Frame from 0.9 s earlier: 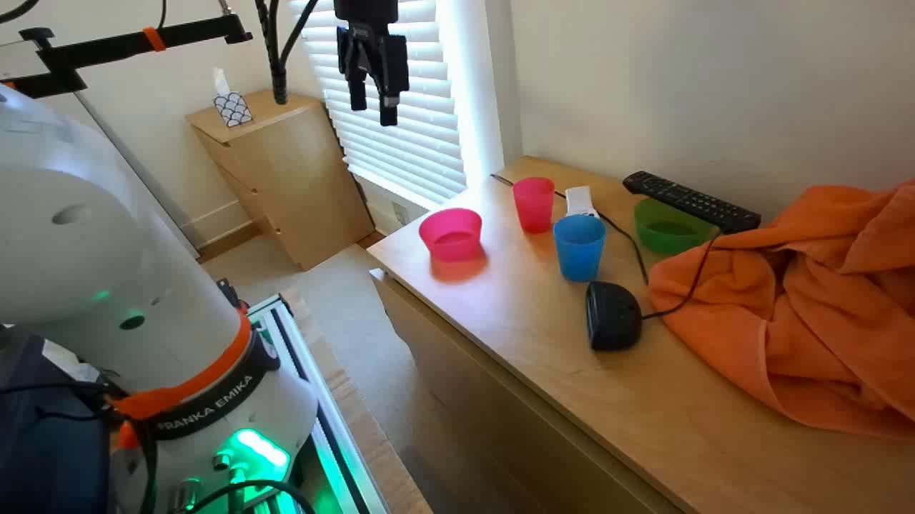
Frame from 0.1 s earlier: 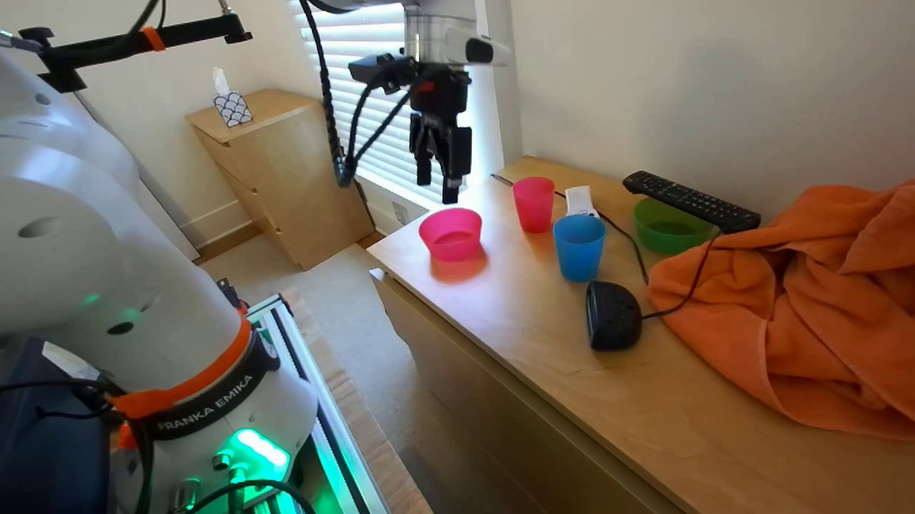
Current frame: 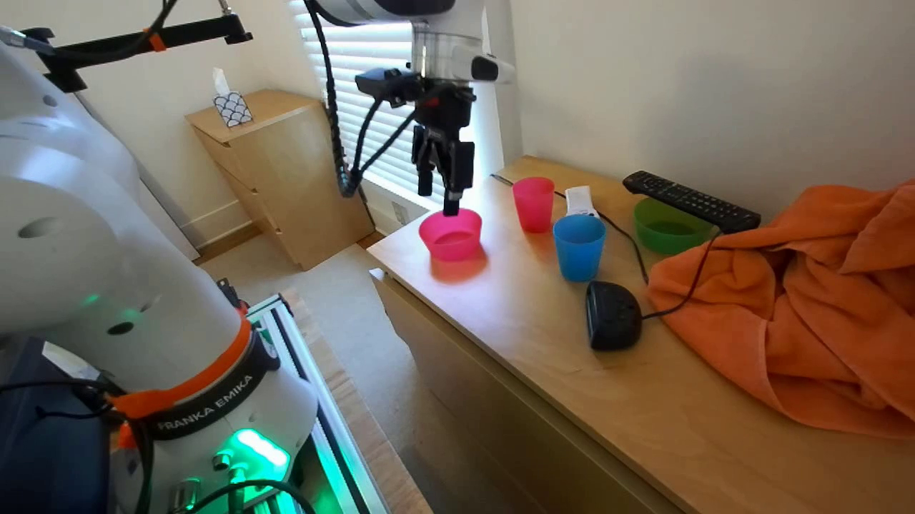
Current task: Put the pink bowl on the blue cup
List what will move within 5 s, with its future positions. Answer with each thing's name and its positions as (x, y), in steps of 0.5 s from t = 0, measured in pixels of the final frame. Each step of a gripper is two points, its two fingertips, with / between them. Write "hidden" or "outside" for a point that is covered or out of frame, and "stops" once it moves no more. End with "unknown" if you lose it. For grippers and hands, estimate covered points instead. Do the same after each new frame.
pink bowl: (450, 234) (450, 231) (448, 219) (446, 223) (445, 220) (437, 200) (429, 180) (426, 158) (437, 128) (466, 115) (544, 152)
gripper: (451, 215)/(426, 197) (462, 269)/(440, 247) (478, 251)/(455, 231) (475, 236)/(450, 217) (474, 236)/(454, 218) (466, 237)/(459, 230) (458, 222)/(457, 222) (438, 153)/(438, 152) (442, 123)/(442, 122) (447, 123)/(448, 122) (528, 171)/(529, 169)

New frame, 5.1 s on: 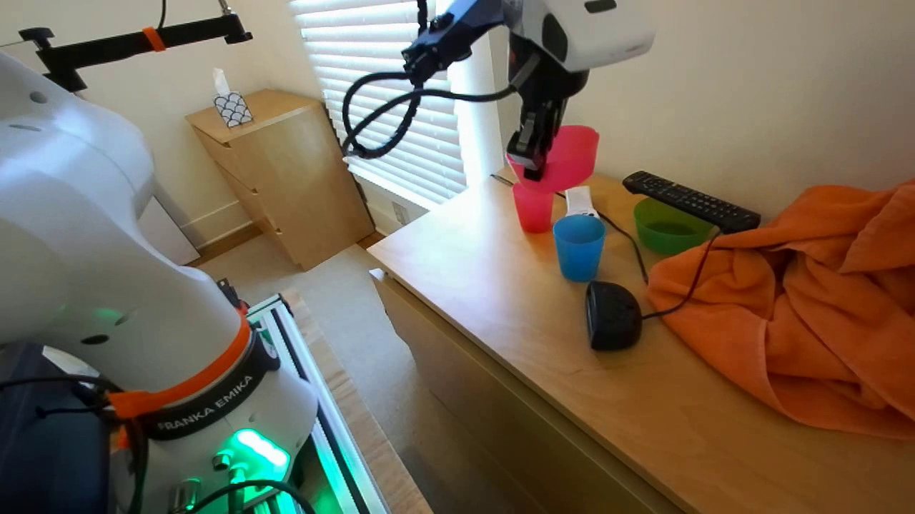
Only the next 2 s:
pink bowl: (556, 158) (578, 203) (587, 211) stops
gripper: (532, 179)/(533, 178) (547, 224)/(548, 222) (558, 233)/(560, 231) stops

